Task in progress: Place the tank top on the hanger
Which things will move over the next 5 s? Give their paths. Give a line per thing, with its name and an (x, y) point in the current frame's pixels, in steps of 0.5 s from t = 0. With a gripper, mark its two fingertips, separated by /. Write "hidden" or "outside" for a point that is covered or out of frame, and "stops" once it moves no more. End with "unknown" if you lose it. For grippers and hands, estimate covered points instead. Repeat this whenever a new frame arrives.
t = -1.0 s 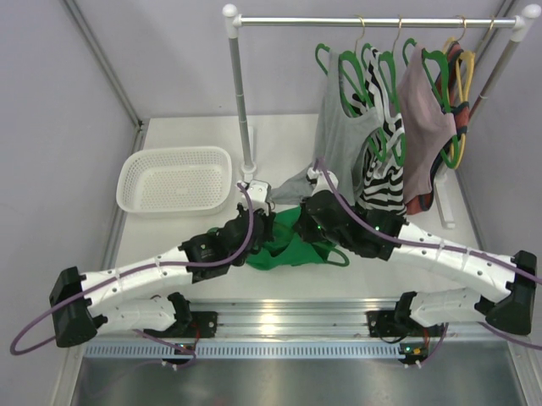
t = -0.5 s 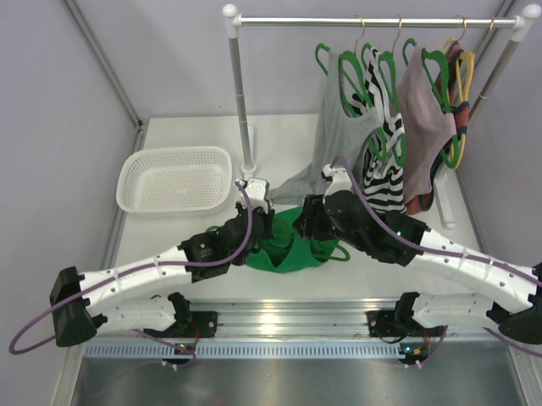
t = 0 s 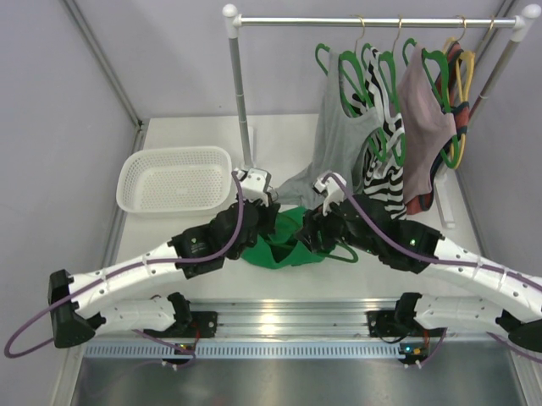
green tank top: (282, 240) (277, 236) (281, 226) (289, 193) (300, 170) (312, 174) (305, 159) stops
green hanger with gold hook: (284, 231) (284, 217) (291, 197) (308, 154) (318, 120) (324, 120) (319, 94) stops
robot's left gripper: (278, 204)/(278, 204) (276, 186)/(276, 186) (278, 165)/(289, 170) (255, 130)/(274, 137) (213, 124)/(232, 129) (220, 147)/(238, 152) (213, 151)/(231, 156) (214, 152)/(232, 157) (217, 153)/(235, 157) (212, 154)/(231, 158) (220, 166)/(238, 169)
robot's right gripper: (296, 233)/(312, 221) (298, 231)/(306, 221) (305, 219)/(306, 218) (320, 182)/(322, 181) (341, 136)/(343, 135) (331, 144)/(332, 143) (328, 110)/(329, 110) (321, 108)/(323, 108) (316, 110)/(325, 109) (328, 116)/(353, 114) (360, 177)/(391, 169)

